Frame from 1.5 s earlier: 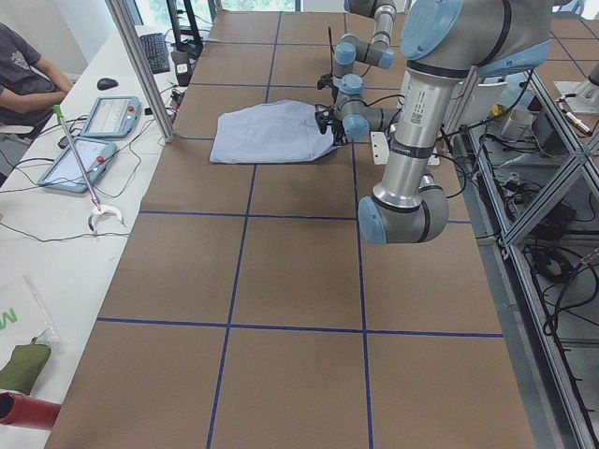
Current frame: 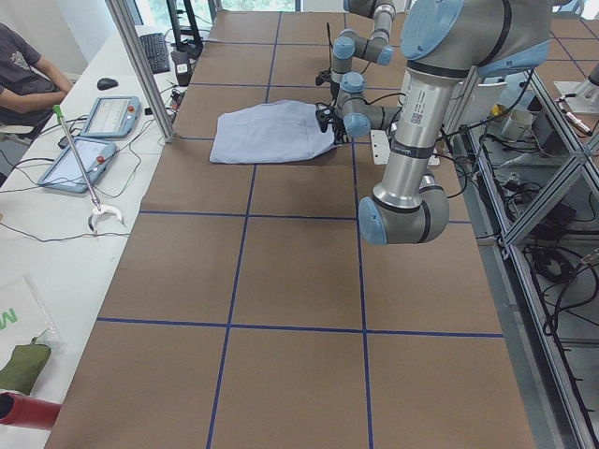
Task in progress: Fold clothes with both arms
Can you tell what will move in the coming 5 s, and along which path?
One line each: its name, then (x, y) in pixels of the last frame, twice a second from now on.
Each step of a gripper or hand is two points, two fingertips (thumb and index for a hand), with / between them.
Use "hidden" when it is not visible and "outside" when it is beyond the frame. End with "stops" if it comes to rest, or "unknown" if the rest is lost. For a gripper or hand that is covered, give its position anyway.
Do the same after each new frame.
light blue shirt: (273, 134) (291, 134) (309, 135) (317, 136) (323, 137) (322, 139) (318, 140) (313, 139) (307, 138) (299, 137) (297, 137)
robot's left gripper: (336, 144)/(336, 144) (345, 138)/(345, 137) (368, 127)/(368, 127) (387, 111)/(387, 111) (370, 113)/(369, 113) (344, 121)/(343, 121) (321, 132)/(321, 132) (308, 145)/(308, 144) (299, 148)/(299, 148) (290, 146)/(290, 146) (284, 146)/(282, 137)
robot's right gripper: (337, 119)/(337, 119) (345, 108)/(345, 107) (363, 93)/(364, 93) (375, 76)/(375, 75) (354, 81)/(354, 81) (333, 90)/(333, 89) (317, 101)/(318, 100) (306, 107)/(307, 107) (297, 107)/(298, 107) (291, 104)/(291, 103) (282, 100)/(288, 97)

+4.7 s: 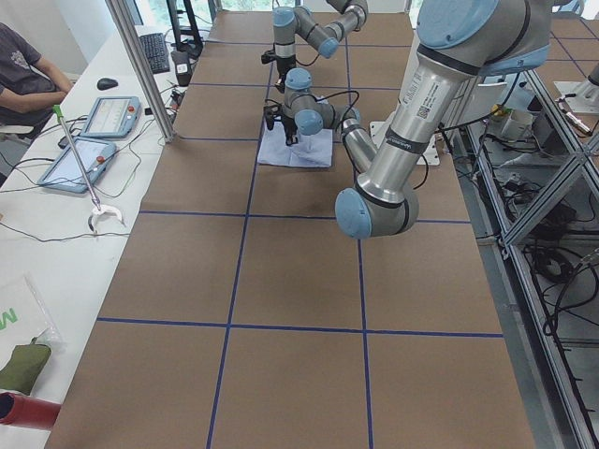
robot's left gripper: (288, 145)/(288, 144) (280, 148)/(277, 135) (274, 154)/(270, 135) (253, 166)/(257, 146) (219, 204)/(233, 183) (209, 263)/(229, 238) (207, 300)/(229, 272) (232, 331)/(250, 300) (253, 345)/(267, 312) (267, 348)/(273, 313) (266, 345)/(271, 310)
robot's right gripper: (289, 103)/(290, 102) (277, 98)/(287, 93) (282, 101)/(293, 94) (276, 84)/(283, 76) (273, 43)/(272, 33) (287, 15)/(283, 7) (295, 3)/outside (305, 2)/outside stops

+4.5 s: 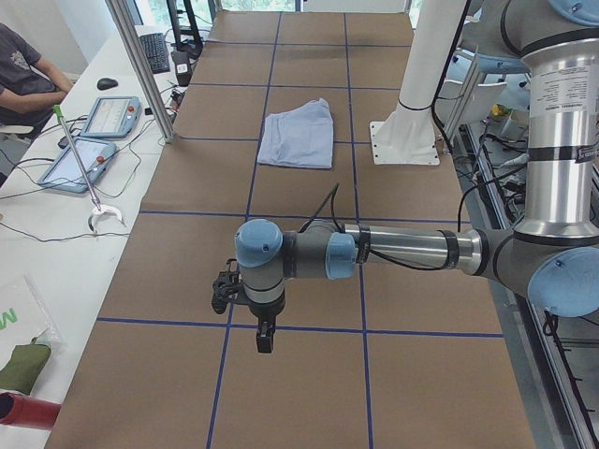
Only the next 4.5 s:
seated person's hand: outside outside outside outside outside outside (71, 81)/(75, 86) (69, 84)/(73, 89) (65, 88)/(69, 92) (62, 92)/(66, 96)
robot's left gripper: (268, 348)/(273, 313) (266, 344)/(270, 310) (267, 332)/(272, 299) stops

